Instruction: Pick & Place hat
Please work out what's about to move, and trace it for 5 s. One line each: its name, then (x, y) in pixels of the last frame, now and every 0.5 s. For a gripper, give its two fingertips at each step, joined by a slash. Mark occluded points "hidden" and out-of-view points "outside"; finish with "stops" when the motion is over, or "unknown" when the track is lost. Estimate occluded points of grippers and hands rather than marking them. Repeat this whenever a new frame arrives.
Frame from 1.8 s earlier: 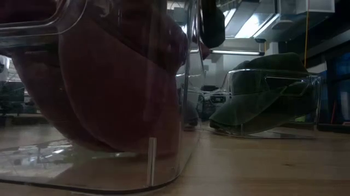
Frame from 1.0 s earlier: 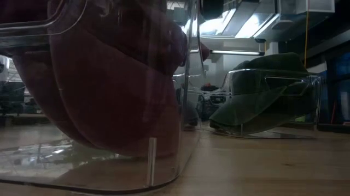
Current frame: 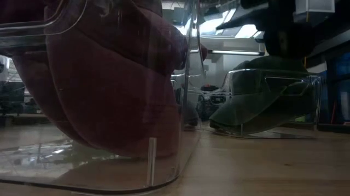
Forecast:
clear plastic bin: (262, 105) (259, 105) (249, 105) (243, 105) stops
maroon baseball cap: (135, 33) (135, 33) (135, 33) (131, 32) (131, 32) (131, 32) (128, 31) (127, 31) (120, 31) (113, 31) (116, 30)
stack of maroon caps: (101, 76) (101, 76) (101, 76) (98, 76) (98, 76) (98, 76) (98, 76) (98, 76) (97, 77) (96, 78) (94, 80)
stack of green caps: (265, 94) (262, 95) (252, 96) (245, 96) stops
right gripper: (215, 29)/(213, 3) (218, 52)/(208, 24) (212, 65)/(200, 37) (200, 57)/(195, 32) (208, 25)/(206, 9) (208, 36)/(201, 14) (200, 65)/(195, 35) (196, 57)/(191, 33) outside outside outside

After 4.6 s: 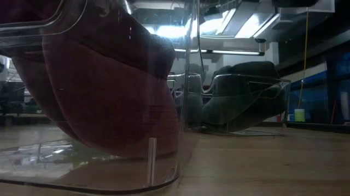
clear plastic bin: (96, 95) (94, 95) (93, 95) (92, 95) (92, 95) (92, 95) (90, 95) (87, 96) stops
clear plastic bin: (243, 105) (243, 105) (243, 105) (243, 105) (243, 105) (243, 105) (241, 105) (237, 106) stops
maroon baseball cap: (112, 31) (117, 30) (121, 29) (126, 28) (126, 28) (126, 28) (117, 33) (102, 40) (98, 46) stops
stack of maroon caps: (96, 78) (94, 80) (92, 82) (89, 83) (89, 83) (89, 83) (85, 87) (79, 94) (78, 96) stops
right gripper: outside outside outside (212, 51)/(210, 16) (213, 41)/(212, 19) (215, 30)/(214, 21) (202, 39)/(202, 35) (180, 62)/(180, 57) (179, 66)/(178, 59) (189, 7)/(184, 2) (201, 38)/(199, 32)

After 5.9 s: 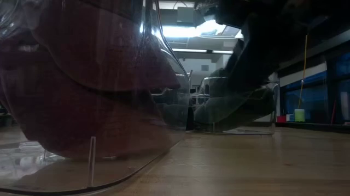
clear plastic bin: (85, 96) (75, 96) (61, 92) (53, 90) stops
maroon baseball cap: (98, 46) (86, 47) (74, 47) (67, 48) stops
stack of maroon caps: (78, 96) (68, 97) (54, 98) (45, 98) stops
right gripper: (223, 94)/(225, 87) (165, 95)/(162, 90) (180, 58)/(177, 53) (220, 29)/(219, 19) (268, 19)/(268, 3) outside outside outside outside outside outside

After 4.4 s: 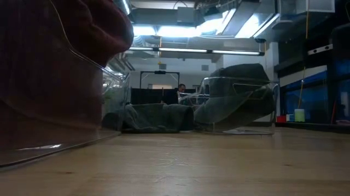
maroon baseball cap: (67, 48) (67, 48) (67, 48) (67, 48) (67, 48) (67, 48) (70, 50) (74, 55) stops
left gripper: outside outside outside outside outside (152, 26)/(153, 21) (161, 30)/(161, 24) (175, 37)/(176, 28) (158, 64)/(160, 58) (145, 94)/(149, 89) (138, 116)/(144, 111)

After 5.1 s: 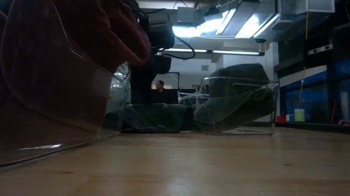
clear plastic bin: (231, 106) (231, 106) (231, 106) (231, 106) (231, 106) (231, 106) (231, 106) (231, 106) (227, 106) (222, 106) (218, 106)
stack of green caps: (235, 98) (235, 98) (235, 98) (235, 98) (235, 98) (235, 98) (235, 98) (235, 98) (232, 98) (227, 98) (224, 99)
green baseball cap: (150, 118) (149, 118) (148, 117) (149, 83) (157, 49) (176, 15) (192, 17) (209, 28) (210, 46) (208, 66) (210, 82)
left gripper: (137, 118)/(144, 113) (142, 115)/(144, 113) (142, 113)/(144, 111) (141, 79)/(144, 77) (149, 48)/(151, 46) (168, 20)/(170, 18) (183, 26)/(185, 24) (198, 40)/(199, 38) (195, 55)/(197, 52) (187, 69)/(190, 67) (186, 82)/(190, 79)

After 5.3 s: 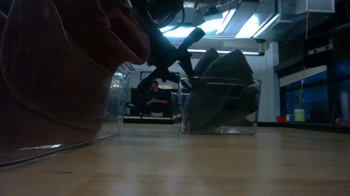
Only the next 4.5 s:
left gripper: (190, 89)/(196, 83) (188, 75)/(200, 61) (160, 39)/(170, 28) outside outside outside outside outside outside outside

